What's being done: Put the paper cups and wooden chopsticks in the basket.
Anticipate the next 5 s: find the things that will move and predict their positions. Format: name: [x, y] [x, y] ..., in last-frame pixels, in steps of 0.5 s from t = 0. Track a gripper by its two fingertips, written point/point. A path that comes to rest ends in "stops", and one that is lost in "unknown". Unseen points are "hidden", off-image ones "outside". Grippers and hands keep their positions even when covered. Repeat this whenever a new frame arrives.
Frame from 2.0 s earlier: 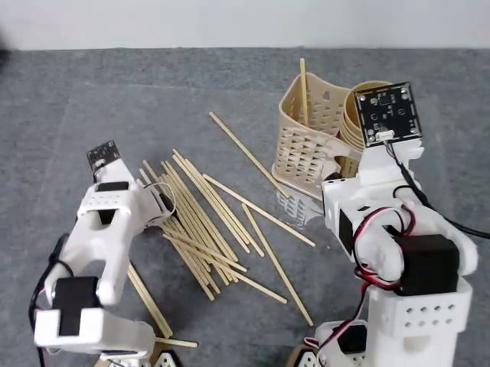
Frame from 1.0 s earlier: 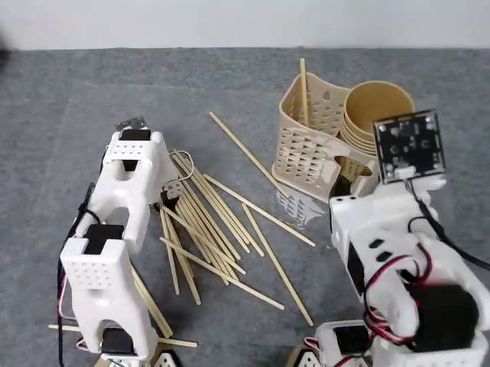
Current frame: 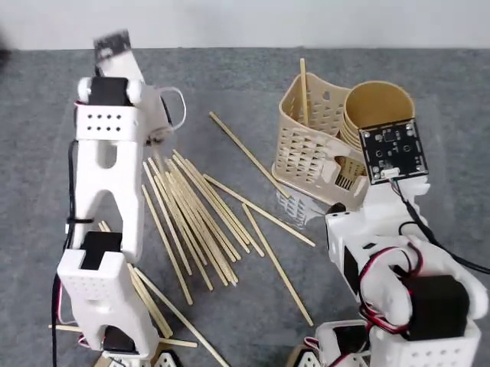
wooden chopstick: [159, 164] [187, 93] [248, 51] [293, 79] [300, 121] [300, 128] stops
wooden chopstick: [218, 203] [218, 203] [218, 203] [218, 203] [218, 203] [218, 203] [218, 203] [218, 203] [218, 203] [213, 197] [205, 188]
wooden chopstick: [211, 203] [211, 203] [211, 203] [211, 203] [211, 203] [211, 203] [211, 203] [211, 203] [211, 203] [208, 199] [202, 191]
left gripper: [149, 144]/[158, 141] [173, 68]/[185, 63] [230, 21]/[242, 16] [272, 23]/[296, 20] [225, 33]/[274, 28] [52, 31]/[100, 14] [4, 48]/[22, 37] [5, 83]/[20, 76] [18, 121]/[39, 115] [31, 147]/[51, 141] [43, 165]/[62, 161]
right gripper: [335, 204]/[351, 205] [368, 217]/[382, 217] [385, 223]/[399, 223] [387, 223]/[401, 223] [376, 221]/[390, 221] [312, 217]/[327, 209] [251, 201]/[268, 191] [211, 202]/[229, 190] [198, 208]/[217, 196] [196, 204]/[213, 193] [194, 194]/[207, 185]

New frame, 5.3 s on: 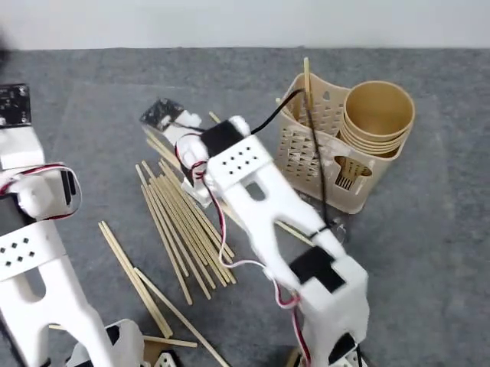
wooden chopstick: [201, 182] [224, 126] [312, 46] [321, 55] [314, 97] [311, 110] stops
wooden chopstick: [198, 187] [223, 131] [310, 47] [320, 57] [312, 99] [304, 111] stops
left gripper: [50, 176]/[69, 172] [56, 189]/[76, 184] [58, 199]/[79, 194] [61, 202]/[81, 198] [67, 211]/[92, 206] [101, 220]/[137, 214] [122, 225]/[159, 223] [143, 228]/[176, 228] [158, 227]/[190, 229] [157, 228]/[189, 229] [158, 232]/[189, 231]
right gripper: [193, 188]/[204, 180] [221, 132]/[233, 125] [300, 35]/[318, 31] [312, 57]/[327, 55] [320, 70]/[344, 72] [302, 127]/[329, 125] [289, 173]/[313, 168] [283, 198]/[305, 192] stops

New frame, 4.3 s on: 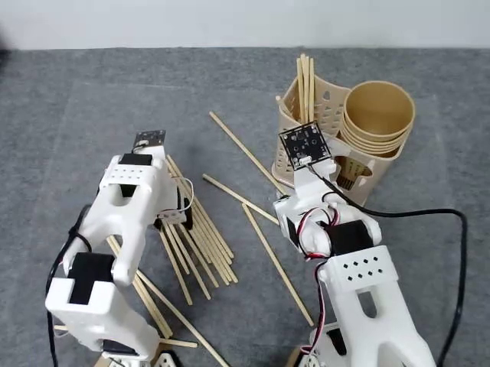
wooden chopstick: [183, 319] [183, 319] [183, 319] [177, 319] [172, 320] stops
wooden chopstick: [178, 212] [179, 211] [180, 211] [187, 208] stops
wooden chopstick: [162, 220] [163, 220] [164, 219] [170, 223] [172, 211] [172, 178] [172, 140] [193, 101] [213, 61] [242, 54] [271, 46]
wooden chopstick: [184, 232] [182, 233] [179, 233] [177, 231] [172, 217] [169, 183] [168, 141] [191, 105] [213, 69] [243, 60] [274, 51]
wooden chopstick: [180, 242] [179, 242] [179, 242] [176, 239] [171, 231] [167, 201] [164, 157] [185, 111] [205, 65] [240, 58] [275, 51]
wooden chopstick: [193, 230] [194, 230] [195, 229] [205, 228] stops
wooden chopstick: [198, 227] [198, 226] [199, 226] [210, 223] [221, 221] stops
wooden chopstick: [202, 227] [203, 227] [203, 226] [215, 224] [228, 221] stops
wooden chopstick: [198, 212] [198, 211] [199, 211] [215, 205] [229, 201] stops
wooden chopstick: [201, 206] [201, 206] [202, 206] [220, 199] [237, 194] stops
wooden chopstick: [259, 210] [259, 210] [259, 210] [266, 208] [279, 200] [285, 196] stops
left gripper: [157, 227]/[189, 228] [158, 230]/[189, 230] [158, 233]/[188, 232] [164, 231]/[185, 231] [166, 220]/[179, 221] [163, 188]/[176, 189] [162, 145]/[175, 145] [185, 105]/[198, 104] [207, 64]/[221, 63] [238, 44]/[255, 41] [269, 24]/[288, 20]
right gripper: [283, 199]/[305, 193] [283, 199]/[305, 193] [283, 199]/[305, 193] [283, 199]/[305, 193] [283, 199]/[305, 193] [288, 202]/[308, 196] [295, 208]/[314, 202] [308, 209]/[326, 205] [322, 209]/[338, 208] [332, 205]/[347, 204] [342, 200]/[355, 200]

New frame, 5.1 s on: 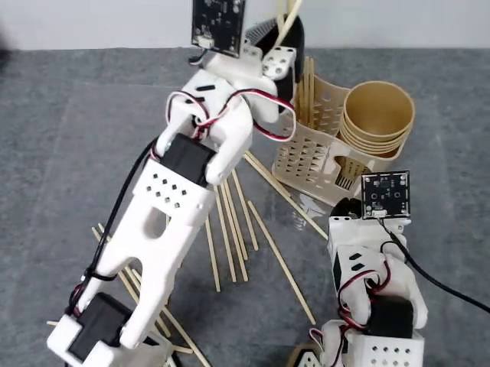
wooden chopstick: [277, 44] [299, 56] [311, 67] [305, 54] [305, 44] [315, 58] [320, 71] [323, 84] [326, 94] stops
wooden chopstick: [280, 50] [303, 58] [313, 67] [312, 55] [314, 46] [317, 60] [318, 78] [319, 97] [319, 112] stops
wooden chopstick: [282, 50] [301, 58] [307, 67] [309, 55] [311, 46] [309, 62] [305, 84] [302, 107] [299, 126] stops
left gripper: [276, 20]/[295, 15] [299, 33]/[316, 30] [305, 55]/[318, 54] [308, 27]/[324, 24] [311, 9]/[328, 6] [308, 50]/[322, 48] [267, 80]/[290, 81] [217, 107]/[252, 111] [168, 138]/[213, 144] [130, 185]/[171, 186] [131, 202]/[167, 201]
right gripper: [344, 199]/[357, 199] [344, 199]/[357, 199] [344, 199]/[357, 199] [344, 199]/[357, 199] [344, 199]/[357, 199] [344, 199]/[357, 199] [344, 198]/[357, 198] [345, 196]/[358, 197] [340, 193]/[355, 192] [311, 185]/[333, 171] [285, 163]/[302, 132]

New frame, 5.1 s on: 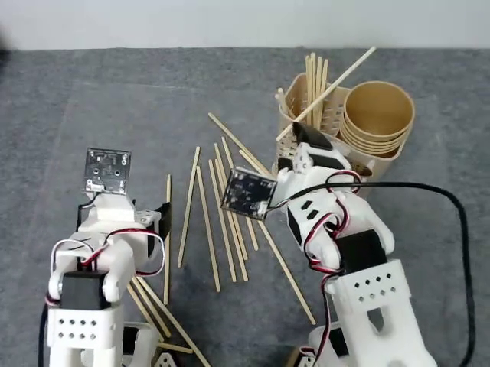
wooden chopstick: [326, 94] [327, 92] [328, 89] [315, 100] [303, 110] [310, 100] [308, 121] hidden hidden [310, 136] [310, 136]
left gripper: [133, 203]/[168, 203] [138, 209]/[170, 207] [143, 215]/[171, 212] [144, 216]/[171, 213] [144, 216]/[172, 214] [145, 218]/[172, 216] [147, 220]/[172, 219] [147, 220]/[172, 219] [139, 218]/[165, 216] [109, 209]/[138, 201] [109, 210]/[138, 201]
right gripper: [280, 158]/[295, 123] [284, 143]/[294, 118] [287, 128]/[293, 112] [274, 131]/[279, 119] [264, 131]/[269, 121] [276, 107]/[284, 98] [278, 107]/[287, 99] [287, 112]/[300, 103] [281, 132]/[299, 122] [239, 188]/[260, 173] [214, 205]/[239, 192]

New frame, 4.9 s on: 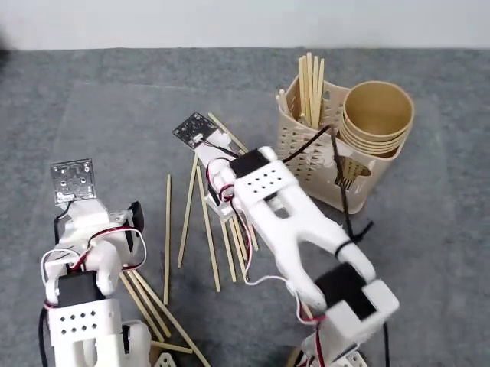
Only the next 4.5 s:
wooden chopstick: [168, 239] [168, 239] [168, 239] [164, 240] [156, 242] stops
wooden chopstick: [189, 206] [189, 207] [188, 207] [163, 212] stops
wooden chopstick: [208, 229] [208, 229] [208, 229] [203, 230] [198, 232] stops
wooden chopstick: [231, 220] [231, 220] [231, 220] [229, 216] [222, 206] [211, 167] [211, 119] [234, 66] [286, 51] [308, 60]
wooden chopstick: [231, 201] [230, 201] [229, 202] [227, 208] [231, 208] [241, 207] stops
wooden chopstick: [240, 193] [240, 193] [240, 193] [234, 197] [225, 201] [212, 165] [213, 118] [235, 65] [288, 51] [310, 59]
right gripper: [214, 205]/[240, 191] [213, 207]/[236, 193] [211, 209]/[231, 195] [211, 208]/[224, 197] [208, 200]/[217, 193] [208, 170]/[217, 162] [208, 123]/[218, 115] [222, 58]/[236, 53] [271, 32]/[287, 31] [297, 48]/[311, 46]

